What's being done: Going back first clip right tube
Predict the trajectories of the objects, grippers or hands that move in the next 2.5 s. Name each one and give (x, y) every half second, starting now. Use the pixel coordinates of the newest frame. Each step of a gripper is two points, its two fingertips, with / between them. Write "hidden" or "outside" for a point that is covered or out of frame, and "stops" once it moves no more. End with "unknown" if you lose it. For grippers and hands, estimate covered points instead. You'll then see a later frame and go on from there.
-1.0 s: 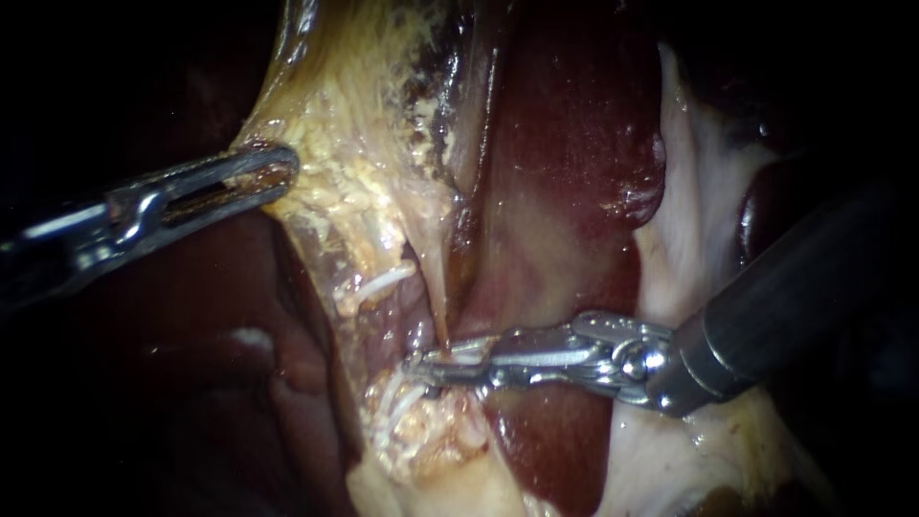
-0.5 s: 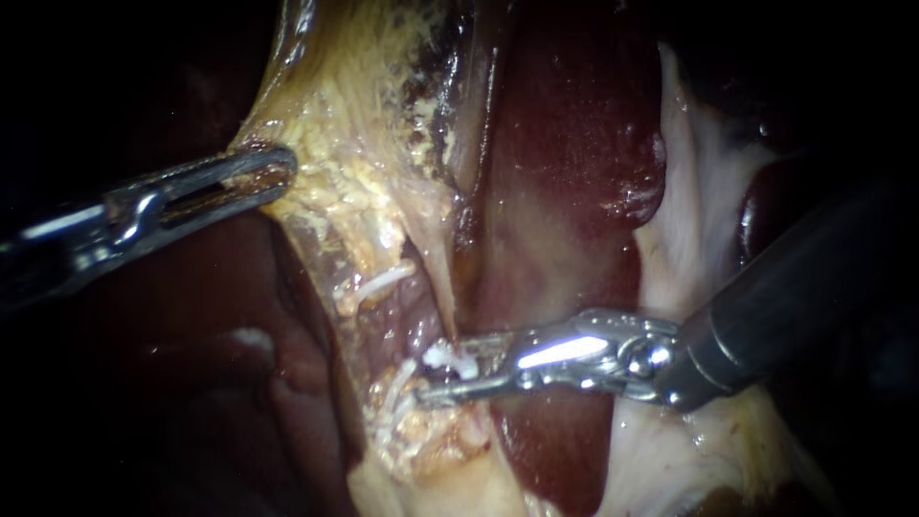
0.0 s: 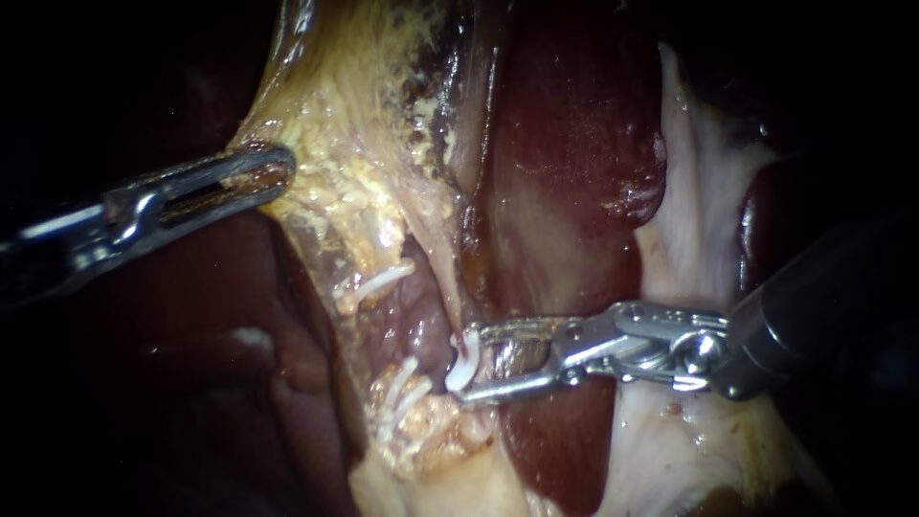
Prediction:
yellowish gallbladder with ducts: (376, 169) (376, 169) (375, 169) (375, 169) (385, 173) (405, 176)
left gripper: (293, 158)/(286, 182) (292, 158)/(285, 182) (292, 158)/(284, 182) (292, 158)/(284, 182) (316, 166)/(311, 189) (362, 170)/(358, 193)
right gripper: (457, 336)/(459, 396) (488, 317)/(491, 386) (520, 299)/(523, 376) (535, 258)/(538, 350) (543, 246)/(546, 342) (547, 244)/(549, 341)

